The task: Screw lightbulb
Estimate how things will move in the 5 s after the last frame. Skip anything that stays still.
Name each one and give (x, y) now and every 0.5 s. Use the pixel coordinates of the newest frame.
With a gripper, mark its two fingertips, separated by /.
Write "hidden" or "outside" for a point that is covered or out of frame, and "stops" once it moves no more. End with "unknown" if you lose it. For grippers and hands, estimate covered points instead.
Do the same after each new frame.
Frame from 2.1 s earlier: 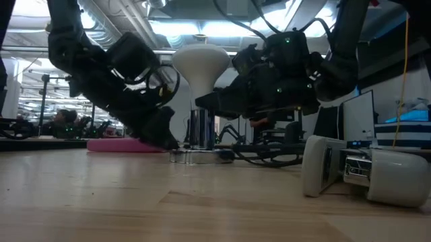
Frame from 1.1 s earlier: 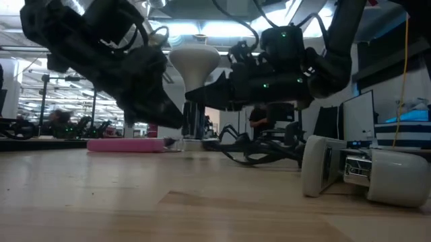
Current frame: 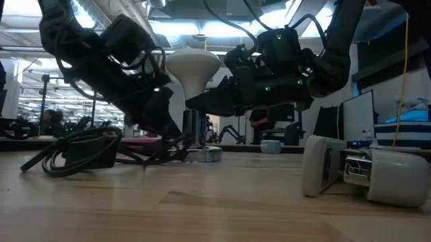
bundled black power cord: (96, 152) (97, 152) (100, 147) (108, 142) (117, 144) (124, 145) (130, 145) (132, 145) (138, 145) (141, 143) (145, 144)
robot's left gripper: (177, 136)/(181, 136) (161, 115)/(162, 110) (145, 140)/(146, 135) (148, 153)/(152, 153) (158, 142)/(162, 144) (172, 114)/(175, 113) (147, 104)/(147, 99) (167, 145)/(167, 141) (172, 151)/(175, 150) (175, 138)/(178, 138) (163, 98)/(163, 92)

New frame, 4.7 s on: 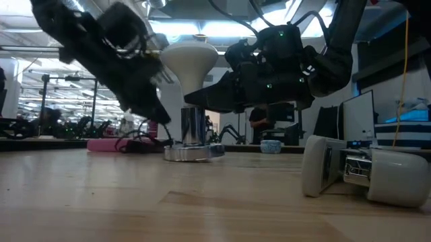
white light bulb: (191, 77) (190, 73) (191, 77) (192, 78) (190, 72) (189, 64) (186, 66) (183, 68) (182, 70) (183, 69) (181, 66)
chrome lamp socket base: (193, 138) (192, 132) (194, 137) (196, 138) (193, 130) (191, 122) (186, 123) (185, 131) (184, 138) (181, 134) (184, 129)
bundled black power cord: (144, 143) (146, 145) (145, 145) (143, 145) (141, 145) (140, 145) (141, 145) (171, 146) (214, 148) (232, 149) (242, 149)
robot's left gripper: (168, 123)/(170, 122) (166, 97)/(166, 90) (189, 119)/(191, 113) (185, 113)/(186, 107) (148, 102)/(148, 100) (160, 115)/(161, 114) (175, 109)/(176, 108) (163, 148)/(164, 148) (163, 137)/(164, 138) (152, 110)/(152, 110) (163, 139)/(163, 138)
robot's right gripper: (185, 98)/(185, 101) (184, 95)/(185, 98) (185, 97)/(186, 100) (184, 99)/(185, 101) (184, 98)/(185, 100) (182, 83)/(184, 87) (175, 71)/(178, 75) (176, 94)/(177, 97) (176, 93)/(175, 97) (175, 97)/(177, 100) (173, 87)/(176, 90)

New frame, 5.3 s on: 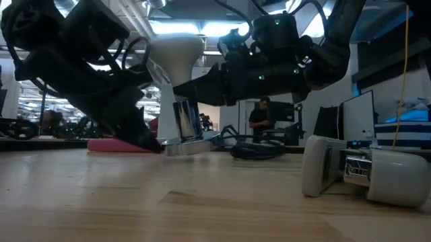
white light bulb: (179, 69) (181, 67) (182, 70) (184, 67) (185, 67) (184, 68) (186, 66) (188, 63) (186, 55) (184, 48) (187, 47)
chrome lamp socket base: (189, 132) (185, 133) (187, 131) (187, 124) (187, 124) (187, 127) (186, 123) (187, 117) (184, 108) (181, 101) (183, 99)
bundled black power cord: (255, 149) (266, 154) (265, 152) (266, 151) (266, 152) (256, 151) (240, 154) (227, 153) (218, 151) (212, 150) (205, 149)
robot's left gripper: (161, 149)/(161, 149) (163, 132)/(163, 132) (163, 93)/(163, 93) (174, 109)/(174, 109) (179, 135)/(179, 135) (175, 127)/(175, 127) (176, 112)/(176, 112) (182, 112)/(183, 112) (182, 122)/(190, 109) (182, 121)/(191, 108) (186, 125)/(196, 112)
robot's right gripper: (174, 89)/(175, 92) (174, 89)/(175, 92) (176, 94)/(181, 96) (176, 86)/(182, 88) (177, 86)/(183, 88) (173, 81)/(177, 86) (178, 89)/(184, 92) (185, 92)/(192, 94) (174, 70)/(182, 73) (176, 68)/(185, 71) (179, 64)/(188, 67)

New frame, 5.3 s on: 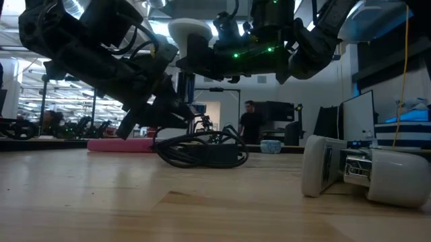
white light bulb: (189, 46) (184, 56) (179, 66) (174, 76) (177, 71) (176, 69) (172, 61) (173, 59) (184, 74) (199, 101) (204, 113)
chrome lamp socket base: (185, 97) (182, 111) (179, 124) (176, 138) (166, 136) (175, 139) (178, 133) (179, 136) (179, 138) stops
bundled black power cord: (201, 149) (154, 148) (108, 147) (61, 147) (84, 144) (111, 145) (128, 138) (104, 142) (93, 143) (89, 144) (89, 144)
robot's left gripper: (187, 124)/(193, 117) (187, 127)/(188, 126) (161, 155)/(161, 155) (121, 155)/(121, 155) (135, 131)/(135, 131) (166, 139)/(166, 139) (169, 109)/(169, 109) (137, 126)/(138, 126) (127, 133)/(129, 134) (128, 132)/(132, 133) (129, 131)/(134, 132)
robot's right gripper: (179, 64)/(188, 67) (175, 75)/(184, 78) (170, 102)/(175, 103) (167, 104)/(170, 106) (166, 95)/(165, 99) (165, 88)/(164, 92) (162, 83)/(162, 86) (160, 74)/(161, 75) (172, 86)/(176, 86) (198, 120)/(201, 117) (208, 134)/(211, 131)

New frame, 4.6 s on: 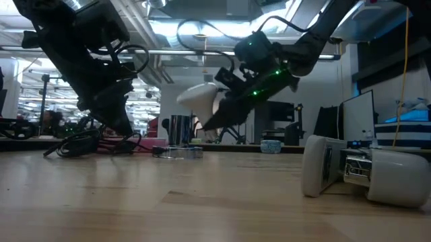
white light bulb: (201, 109) (205, 114) (208, 132) (207, 136) stops
robot's left gripper: (128, 132)/(132, 133) (129, 132)/(134, 132) (129, 131)/(134, 132) (133, 121)/(137, 120) (128, 37)/(129, 29) (101, 4)/outside (113, 55)/(111, 48) (116, 57)/(112, 50) stops
robot's right gripper: (203, 127)/(205, 124) (209, 135)/(211, 131) (214, 143)/(216, 139) (215, 140)/(218, 134) (246, 67)/(246, 64) (280, 32)/(277, 31) (288, 81)/(280, 79) (301, 89)/(291, 87) (317, 108)/(305, 105) (315, 121)/(307, 116) (323, 107)/(314, 103)

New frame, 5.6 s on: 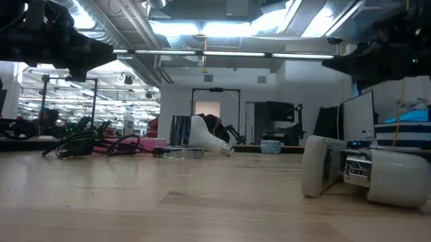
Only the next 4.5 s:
robot's right gripper: (328, 66)/(322, 65) (333, 51)/(327, 52) (337, 40)/(331, 42) (339, 41)/(333, 42) (338, 61)/(331, 61) (338, 66)/(330, 66) (338, 67)/(330, 66) (338, 66)/(330, 65) stops

